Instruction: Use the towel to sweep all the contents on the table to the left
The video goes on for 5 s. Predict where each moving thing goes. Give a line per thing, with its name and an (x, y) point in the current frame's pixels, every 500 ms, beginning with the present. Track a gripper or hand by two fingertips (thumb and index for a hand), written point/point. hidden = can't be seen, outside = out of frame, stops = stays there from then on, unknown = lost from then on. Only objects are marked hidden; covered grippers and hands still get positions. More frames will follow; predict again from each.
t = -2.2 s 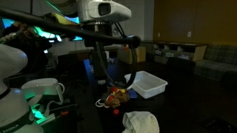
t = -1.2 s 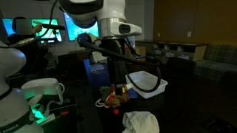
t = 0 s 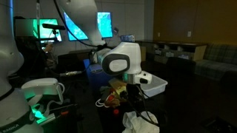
white towel: (141, 125) (141, 125) (141, 125) (140, 125) (139, 126) (136, 127) (130, 129) (119, 130) (109, 129) (104, 124) (101, 118)
human hand on the left: (50, 44)/(53, 46) (52, 47)/(55, 49) (53, 52)/(56, 53) (53, 54)/(56, 55) (51, 51)/(54, 53) (48, 49)/(51, 50) (44, 48)/(47, 49) (42, 47)/(45, 49) (44, 49)/(46, 51) (48, 51)/(51, 52) (52, 48)/(55, 50)
gripper: (139, 115)/(130, 105) (147, 124)/(137, 113) (150, 128)/(141, 117) outside/(141, 123) outside/(141, 126) (141, 132)/(139, 130) outside outside outside (107, 125)/(107, 124) (105, 118)/(104, 117)

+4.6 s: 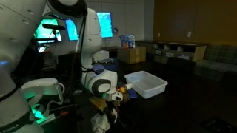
white towel: (103, 123) (101, 117) (101, 110) (100, 105) (99, 102) (98, 99) (97, 100) (97, 110) (110, 119) (121, 122) (118, 117)
brown plush toy: (116, 99) (117, 98) (119, 96) (120, 94) (119, 93) (118, 91) (118, 91) (117, 91) stops
human hand on the left: (49, 51)/(51, 53) (53, 48)/(56, 50) (55, 48)/(58, 49) (56, 48)/(59, 49) (56, 46)/(59, 48) (56, 45)/(59, 46) (51, 44)/(54, 46) (48, 44)/(51, 46) (51, 46)/(54, 48) (55, 48)/(58, 50) (60, 49)/(63, 50)
human hand on the right: outside outside outside outside outside outside outside (54, 61)/(53, 64) (56, 61)/(55, 64) (60, 60)/(59, 63) (63, 59)/(62, 62)
gripper: (107, 123)/(106, 123) (105, 116)/(104, 116) (107, 107)/(107, 107) (105, 104)/(105, 104) (102, 100)/(102, 99) (101, 96)/(101, 96) (100, 98)/(100, 98) (101, 107)/(101, 107) (109, 119)/(109, 119) (127, 123)/(127, 123) (122, 118)/(122, 118)

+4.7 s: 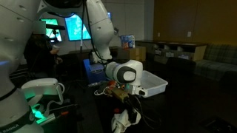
white towel: (124, 122) (116, 114) (115, 101) (112, 92) (108, 86) (110, 82) (117, 86) (129, 97) (140, 108) (140, 108) (136, 103)
brown plush toy: (116, 90) (116, 90) (115, 89) (112, 84) (110, 80) (110, 80) (111, 81) stops
red bottle cap: (117, 111) hidden hidden hidden hidden hidden (106, 86) stops
white cord: (100, 92) (100, 92) (100, 92) (98, 88) (98, 83) stops
yellow toy: hidden hidden (124, 86) (122, 84) (118, 81) hidden hidden (119, 80) (119, 80) hidden (119, 80)
small white cup: hidden hidden (129, 85) (127, 82) (125, 80) (125, 80) hidden hidden (125, 80) hidden hidden
human hand on the left: (56, 49)/(59, 50) (62, 49)/(65, 50) (66, 47)/(69, 48) (68, 45)/(71, 47) (67, 42)/(70, 43) (64, 40)/(67, 42) (60, 41)/(63, 43) (61, 45)/(64, 47) (64, 48)/(67, 50) (65, 48)/(67, 49) (66, 47)/(69, 49)
gripper: (127, 123)/(127, 122) (118, 114)/(118, 114) (117, 100)/(117, 100) (114, 92)/(114, 92) (109, 86)/(109, 86) (112, 80)/(112, 80) (119, 84)/(119, 84) (130, 96)/(130, 96) (143, 107)/(143, 107) (144, 107)/(144, 107) (138, 102)/(138, 102)

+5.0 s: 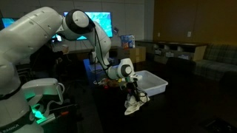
white towel: (136, 103) (127, 96) (119, 90) (112, 85) (109, 82) (110, 79) (118, 83) (124, 87) (124, 89) (122, 87) (116, 84)
brown plush toy: (111, 82) (111, 82) (110, 81) (108, 79) (106, 78) stops
human hand on the left: (66, 47)/(69, 49) (67, 46)/(70, 47) (68, 44)/(70, 46) (68, 43)/(70, 44) (68, 41)/(70, 43) (66, 40)/(69, 41) (67, 42)/(69, 44) (68, 45)/(71, 46) (70, 46)/(72, 48) (69, 47)/(72, 48) outside
gripper: (138, 102)/(138, 102) (129, 95)/(129, 95) (120, 89)/(120, 89) (113, 84)/(113, 84) (110, 80)/(110, 80) (111, 76)/(111, 76) (119, 80)/(119, 80) (126, 85)/(126, 85) (128, 87)/(127, 87) (125, 87)/(125, 87) (118, 82)/(117, 82)

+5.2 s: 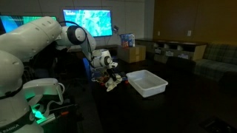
white towel: (113, 83) (111, 80) (115, 72) (121, 69) (132, 67) (142, 70) (144, 75) (146, 81) (147, 84) stops
human hand on the left: outside outside (65, 35)/(67, 36) (69, 30)/(72, 32) (76, 34)/(78, 35) (78, 37)/(80, 38) outside outside outside (43, 29)/(45, 25) (36, 29)/(40, 26)
human hand on the right: outside outside (64, 54)/(63, 56) (66, 56)/(65, 58) (68, 60)/(67, 62) (69, 60)/(68, 63) (70, 60)/(69, 63) (71, 60)/(70, 62) (71, 61)/(70, 63) (68, 62)/(67, 65) (65, 63)/(64, 66)
gripper: (114, 81)/(114, 81) (112, 77)/(112, 77) (116, 70)/(116, 70) (122, 67)/(122, 67) (133, 66)/(133, 66) (144, 69)/(144, 68) (147, 69)/(145, 68) (150, 68)/(145, 66) (159, 65)/(151, 64) (162, 67)/(152, 66) (154, 72)/(144, 69)

